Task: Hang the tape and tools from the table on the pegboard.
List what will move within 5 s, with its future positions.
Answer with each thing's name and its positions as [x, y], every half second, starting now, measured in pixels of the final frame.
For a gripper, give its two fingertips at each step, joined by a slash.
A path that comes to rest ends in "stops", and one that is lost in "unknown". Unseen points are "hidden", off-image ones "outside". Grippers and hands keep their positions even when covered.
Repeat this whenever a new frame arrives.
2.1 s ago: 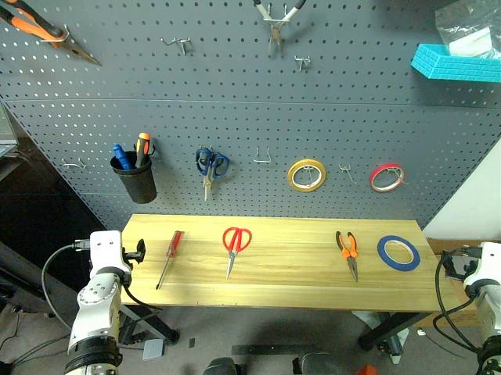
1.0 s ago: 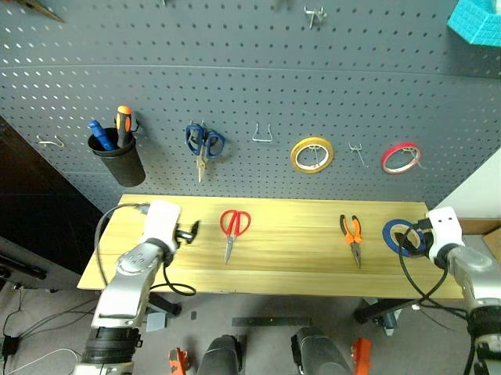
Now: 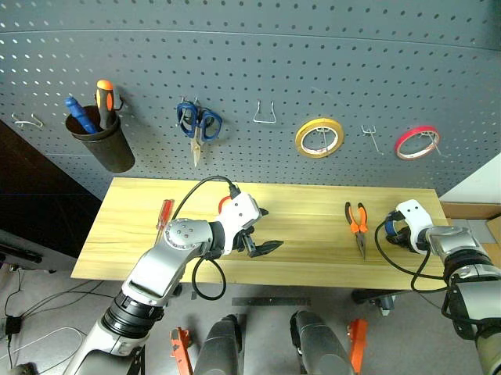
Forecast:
blue tape roll: [408, 227] [414, 228] [399, 182] [377, 142] [362, 144] [360, 139] [357, 140] [353, 139] [356, 141] [364, 145] [371, 148]
small orange and black pliers: [359, 228] [359, 227] [357, 225] [357, 225] [355, 223] [352, 222] [350, 220] [342, 205] [313, 156] [272, 91] [242, 44]
left gripper: [268, 213]/[284, 242] [283, 203]/[300, 234] [282, 189]/[299, 221] [272, 179]/[290, 211] [259, 190]/[274, 220] [255, 201]/[265, 232] [256, 200]/[266, 232] [236, 198]/[250, 226] [209, 189]/[229, 214] [186, 177]/[211, 199] [171, 165]/[200, 185]
right gripper: [387, 237]/[407, 224] [402, 241]/[409, 237] [386, 202]/[393, 197] [361, 174]/[371, 167] [326, 221]/[358, 199] [336, 218]/[367, 215] [342, 220]/[358, 219] [338, 209]/[346, 207] [309, 165]/[318, 163] [268, 106]/[278, 103] [239, 63]/[249, 60]

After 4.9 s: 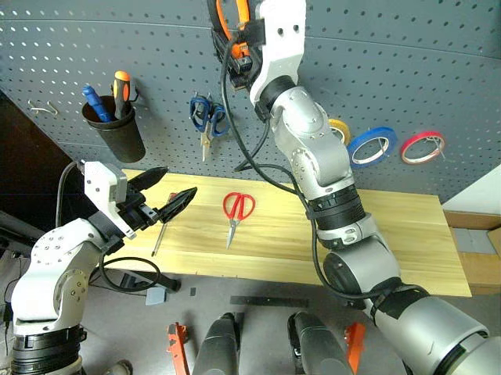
blue tape roll: [371, 148] [371, 149] [371, 151] [369, 153] [366, 153] [363, 153] [366, 148] [362, 147] stops
small orange and black pliers: [239, 39] [253, 61] [266, 84] [279, 110] [276, 109] [274, 109] [270, 104] [265, 104] stops
red scissors: [236, 216] [238, 216] [238, 217] [239, 218] [238, 218] [238, 219] [236, 217] [236, 213] [225, 200] [207, 174] [199, 159]
left gripper: [168, 167]/[197, 187] [183, 155]/[212, 177] [193, 153]/[220, 176] [193, 155]/[220, 178] [195, 178]/[221, 197] [186, 222]/[225, 227] [216, 224]/[245, 229] [229, 222]/[235, 223] [217, 207]/[225, 210] [198, 182]/[208, 188] [190, 167]/[201, 173]
right gripper: [236, 59]/[247, 55] [250, 80]/[261, 76] [257, 96]/[280, 94] [254, 107]/[310, 111] [258, 156]/[307, 152] [250, 231]/[279, 209] [255, 236]/[282, 212] [265, 234]/[290, 208] [273, 216]/[299, 186] [276, 192]/[304, 159] [272, 187]/[299, 152]

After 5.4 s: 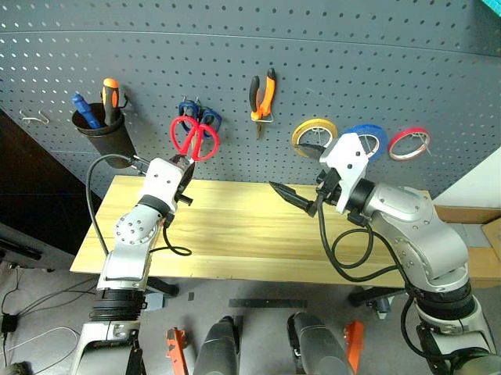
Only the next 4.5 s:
blue tape roll: [362, 145] [358, 143] [365, 138] [358, 135] [359, 135] [365, 138] [366, 140] [361, 144] [353, 150] [345, 157]
small orange and black pliers: [262, 102] [259, 100] [262, 91] [253, 88] [255, 88] [262, 90] [264, 92] [264, 98] [260, 109] [257, 120]
red scissors: [193, 147] [191, 134] [188, 125] [180, 125] [182, 125] [189, 124] [191, 125] [192, 130] [194, 138] [195, 147]
red screwdriver: hidden hidden [155, 219] [154, 220] [148, 219] [128, 139] [51, 41] [61, 51] [84, 91] [107, 131]
left gripper: [185, 155]/[195, 162] [161, 208]/[200, 212] [136, 213]/[174, 214] [148, 209]/[162, 210] [146, 208]/[157, 209] [125, 134]/[138, 135] [41, 23]/[59, 23] [63, 33]/[96, 34] [118, 83]/[159, 88] [172, 134]/[221, 141]
right gripper: [269, 182]/[294, 146] [257, 206]/[283, 179] [224, 219]/[250, 196] [219, 219]/[242, 195] [221, 209]/[244, 185] [230, 192]/[250, 155] [231, 170]/[255, 131] [243, 168]/[269, 134] [261, 178]/[289, 149] [279, 188]/[309, 163]

